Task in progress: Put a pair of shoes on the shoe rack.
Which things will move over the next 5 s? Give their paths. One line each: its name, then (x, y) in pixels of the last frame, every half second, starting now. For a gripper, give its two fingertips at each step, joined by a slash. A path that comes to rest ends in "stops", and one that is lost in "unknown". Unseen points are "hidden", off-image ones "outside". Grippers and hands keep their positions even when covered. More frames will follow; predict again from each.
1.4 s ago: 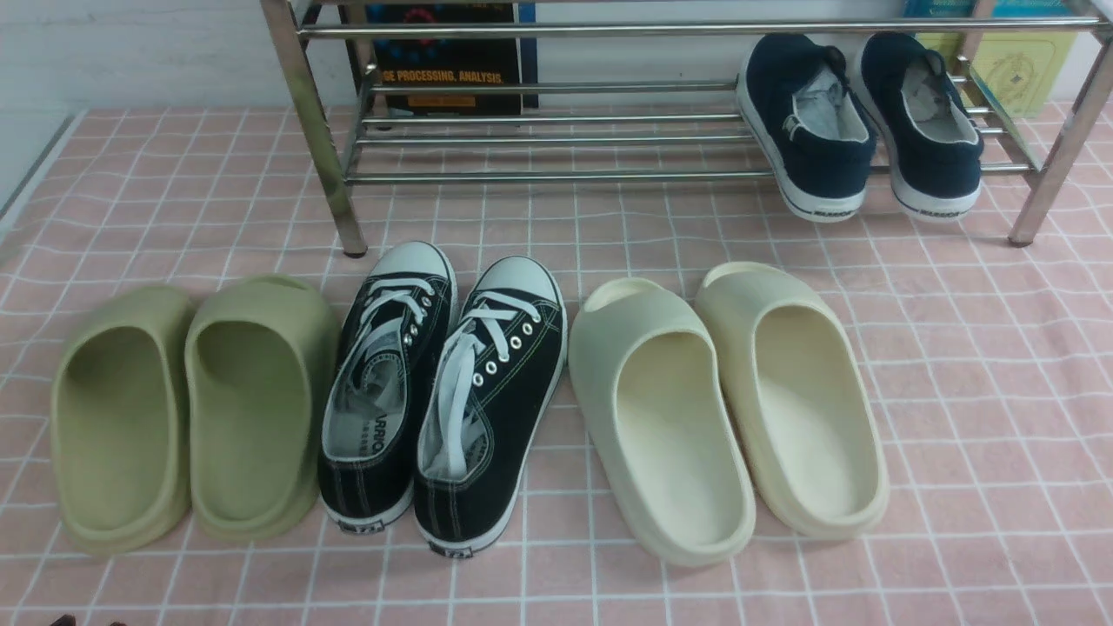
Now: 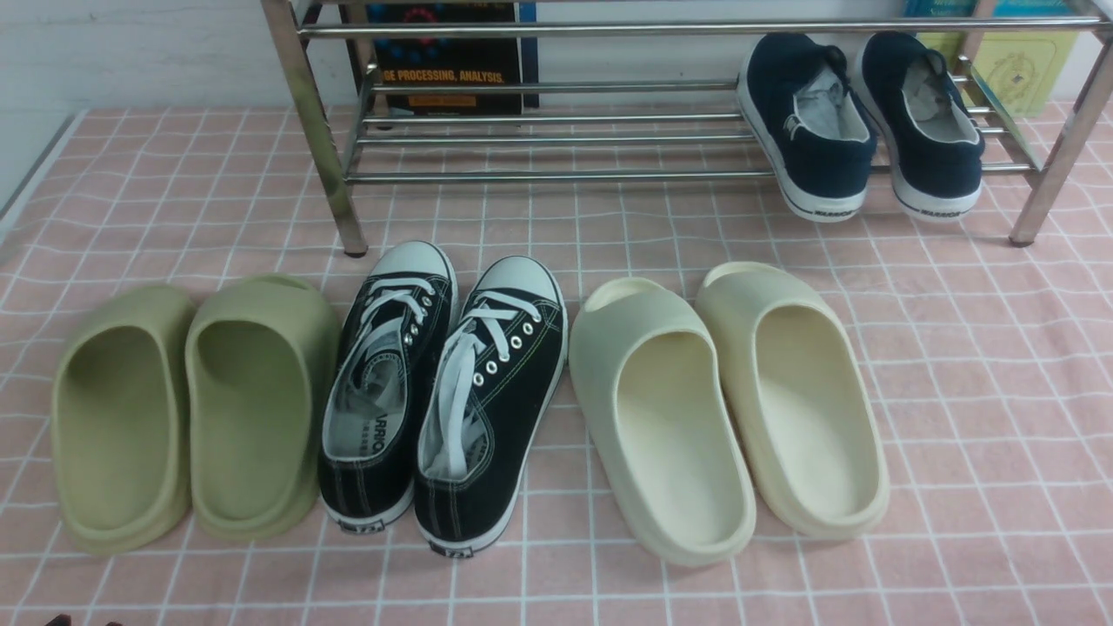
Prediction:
black canvas sneaker with white laces: (386, 386) (386, 386) (386, 386) (386, 386) (386, 386) (386, 386) (386, 386) (386, 386) (386, 386) (390, 382) (409, 268)
robot's left gripper: outside outside/(50, 514) outside outside outside outside (356, 369)/(358, 369) (304, 372)/(322, 374) (314, 385)/(365, 390) (372, 394)/(374, 394) (384, 224)/(385, 224)

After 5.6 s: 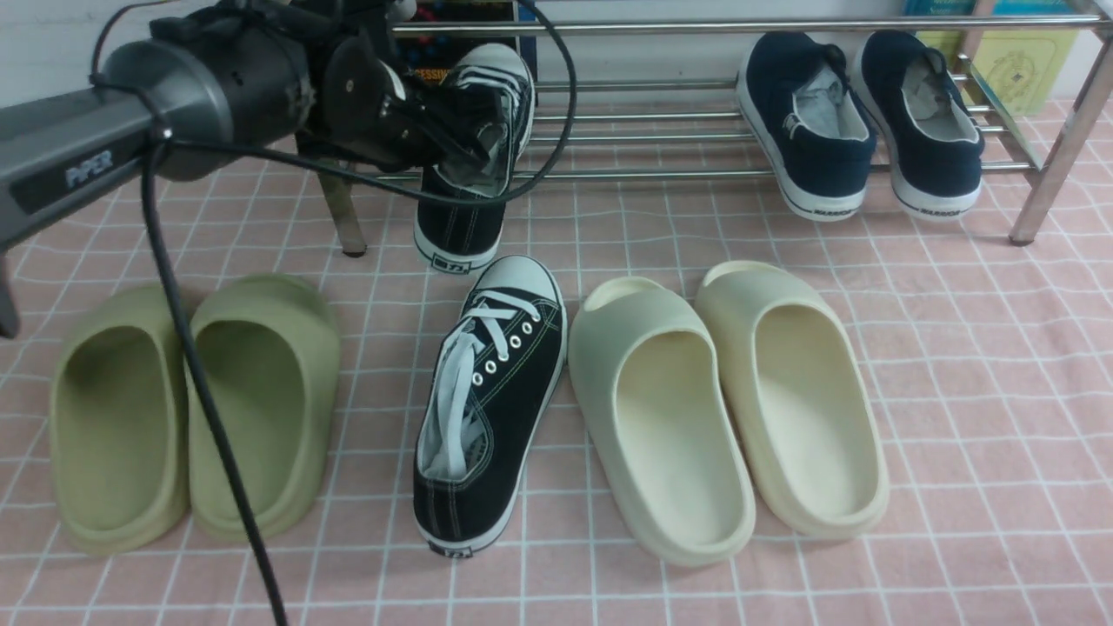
black canvas sneaker with white laces: (475, 158) (463, 115) stops
black canvas sneaker with white laces: (489, 405) (489, 405) (489, 405) (489, 405) (489, 405) (489, 405) (489, 405) (489, 405) (516, 345) (562, 245) (572, 183)
robot's left gripper: (471, 138)/(472, 138) (477, 103)/(479, 103) (435, 106)/(479, 99) outside (381, 330)/(442, 328) (457, 371)/(511, 380) (452, 359)/(509, 374) (460, 370)/(514, 382) (483, 384)/(492, 385) (556, 198)/(566, 198) (601, 142)/(609, 142)

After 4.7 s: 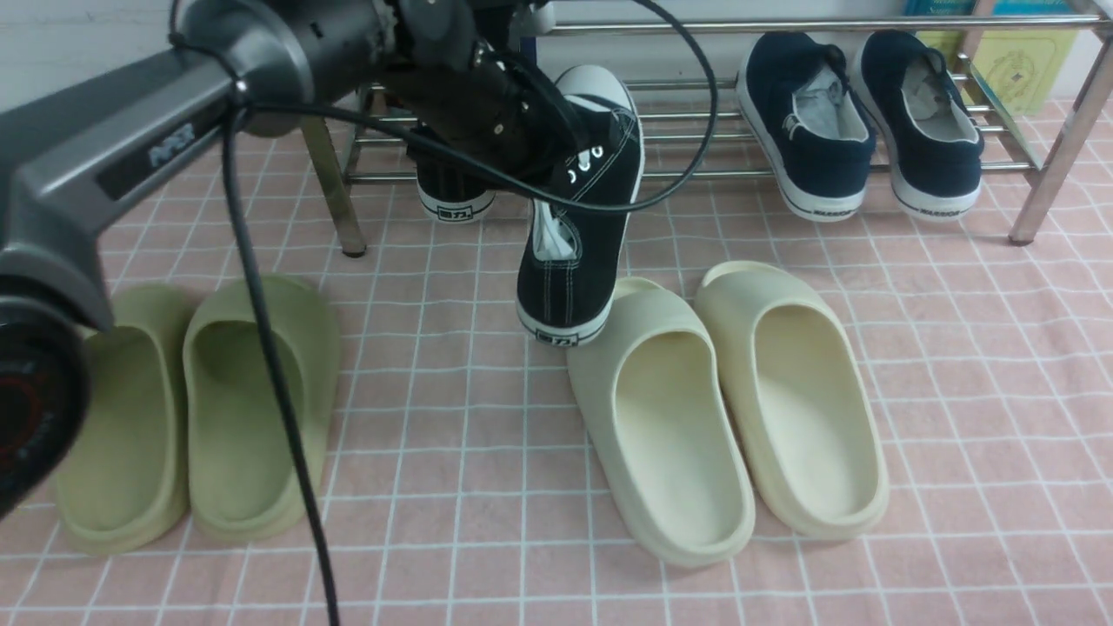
black canvas sneaker with white laces: (581, 205) (566, 168) (551, 131) (545, 129) (548, 128) (559, 120) (571, 113) stops
robot's left gripper: (586, 183)/(595, 183) (597, 121)/(605, 120) (565, 97)/(575, 97) (529, 87)/(578, 84) (519, 98)/(561, 101) (538, 222)/(539, 222) (585, 188)/(586, 188) (517, 136)/(519, 136) (467, 225)/(470, 226) (544, 208)/(548, 209) (609, 180)/(614, 181)

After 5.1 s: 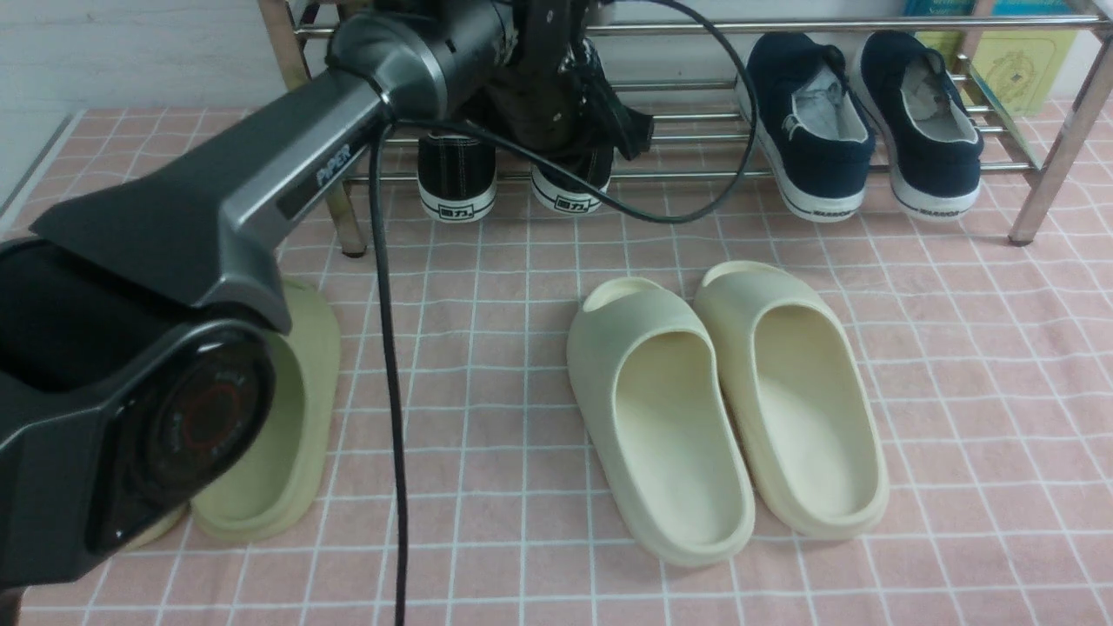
robot's left gripper: (599, 154)/(604, 155) (565, 168)/(570, 169) (626, 190)/(630, 190) (666, 142)/(671, 142) (714, 161)/(717, 162) (608, 156)/(610, 157) (533, 78)/(536, 79) (435, 240)/(437, 241) (503, 188)/(505, 189) (481, 107)/(484, 108) outside

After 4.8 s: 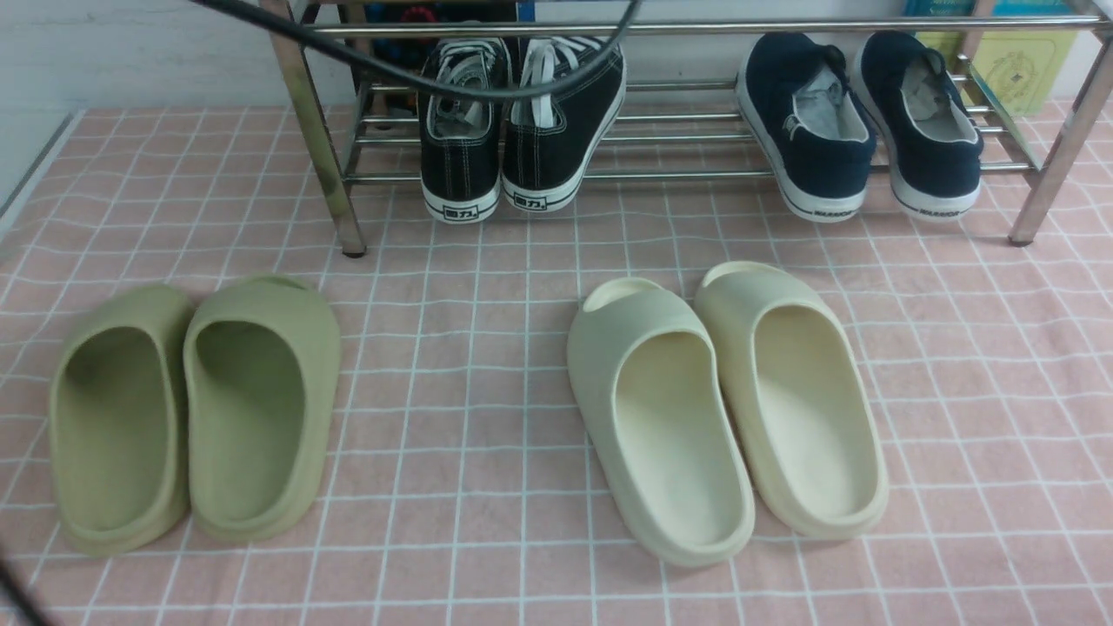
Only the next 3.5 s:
robot's left gripper: outside (171, 13)/(179, 16) (258, 442)/(264, 445) (255, 507)/(264, 511) outside outside stops

